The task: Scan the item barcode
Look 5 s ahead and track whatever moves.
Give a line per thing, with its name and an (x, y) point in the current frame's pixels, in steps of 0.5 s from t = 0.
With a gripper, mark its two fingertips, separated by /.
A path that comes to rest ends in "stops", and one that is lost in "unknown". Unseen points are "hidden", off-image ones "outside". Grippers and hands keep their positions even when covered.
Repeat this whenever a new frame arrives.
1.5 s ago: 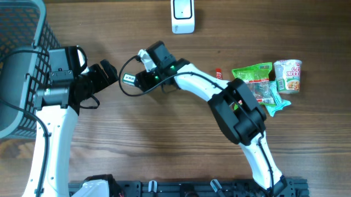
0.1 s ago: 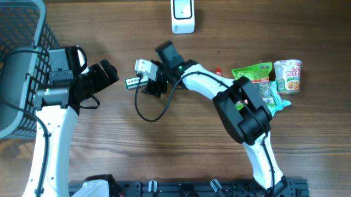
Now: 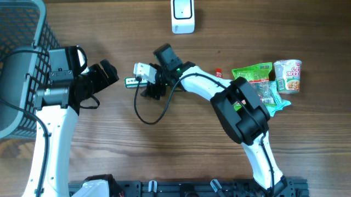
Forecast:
small green and white box: (138, 82) (137, 82) (137, 82) (139, 80) (152, 78) (171, 82) hidden hidden hidden (193, 76) (193, 79)
robot's right gripper: (142, 95)/(144, 77) (143, 89)/(145, 78) (143, 88)/(146, 80) (146, 86)/(149, 80) (158, 81)/(162, 75) (176, 89)/(181, 85) (191, 81)/(197, 77) (204, 75)/(210, 70) (194, 82)/(198, 77) (195, 85)/(198, 80) (190, 93)/(195, 84)

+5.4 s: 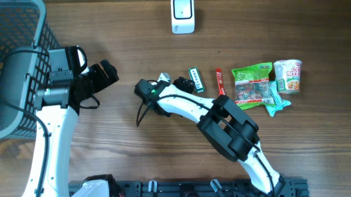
robot's right gripper: (186, 94)/(192, 82) (185, 73)/(204, 64) (192, 76)/(203, 74) (198, 75)/(206, 74) (198, 80)/(205, 79) (197, 80)/(202, 80) (196, 80)/(199, 80) (197, 80)/(198, 80) (190, 81)/(201, 81) (191, 79)/(202, 79) (188, 83)/(199, 83)

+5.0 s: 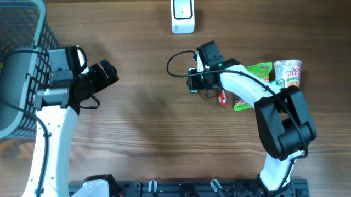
small green and white box: (193, 80) (192, 80) hidden hidden (203, 80) stops
red stick sachet: (220, 87) (220, 87) (220, 87) (220, 87) (220, 87) (220, 87) (220, 87) (220, 87) (221, 87) (231, 87) (231, 88)
robot's right gripper: (188, 83)/(199, 83) (187, 83)/(197, 83) (192, 84)/(199, 84) (203, 84)/(210, 83) (201, 85)/(206, 83) (200, 83)/(205, 79) (195, 88)/(204, 81) (199, 76)/(204, 75) (212, 85)/(212, 85) (228, 84)/(230, 84) (206, 74)/(215, 78)

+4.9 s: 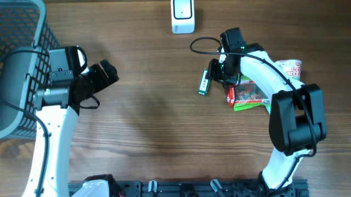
small green and white box: (205, 82) (204, 82) (203, 83) (201, 84) (199, 83) (202, 88) (202, 89) (202, 90) (202, 89) (201, 88) (200, 88)
robot's right gripper: (207, 77)/(217, 80) (207, 77)/(213, 80) (201, 78)/(208, 81) (201, 79)/(207, 82) (203, 81)/(204, 81) (206, 84)/(206, 84) (204, 81)/(210, 82) (202, 89)/(209, 91) (203, 85)/(211, 87) (201, 87)/(206, 88) (204, 87)/(204, 87)

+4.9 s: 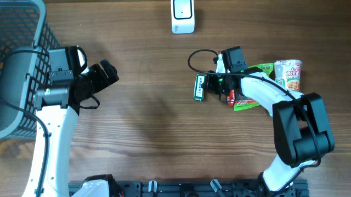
small green and white box: (200, 88) (200, 89) (201, 90) hidden hidden hidden hidden (204, 87) hidden (217, 77) (219, 82)
robot's right gripper: (203, 86)/(203, 86) (206, 87)/(206, 87) (196, 85)/(213, 86) (193, 95)/(207, 99) (197, 94)/(205, 96) (198, 91)/(203, 92) (196, 88)/(209, 90) (203, 84)/(210, 86) (206, 81)/(212, 81) (213, 77)/(219, 76) (214, 82)/(219, 80)

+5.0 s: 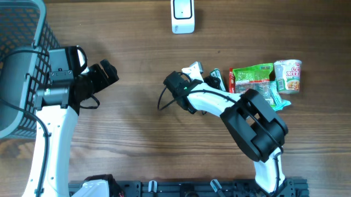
small green and white box: (219, 82) (215, 83) (214, 84) (207, 86) (205, 87) (205, 88) (205, 88) (206, 88) (206, 88) (207, 88) hidden
robot's right gripper: (214, 82)/(219, 80) (210, 85)/(214, 82) (206, 87)/(214, 83) (200, 88)/(211, 84) (196, 79)/(218, 76) (194, 90)/(216, 91) (198, 91)/(214, 92) (205, 91)/(217, 89) (204, 92)/(214, 90) (202, 95)/(215, 92) (200, 93)/(211, 90)

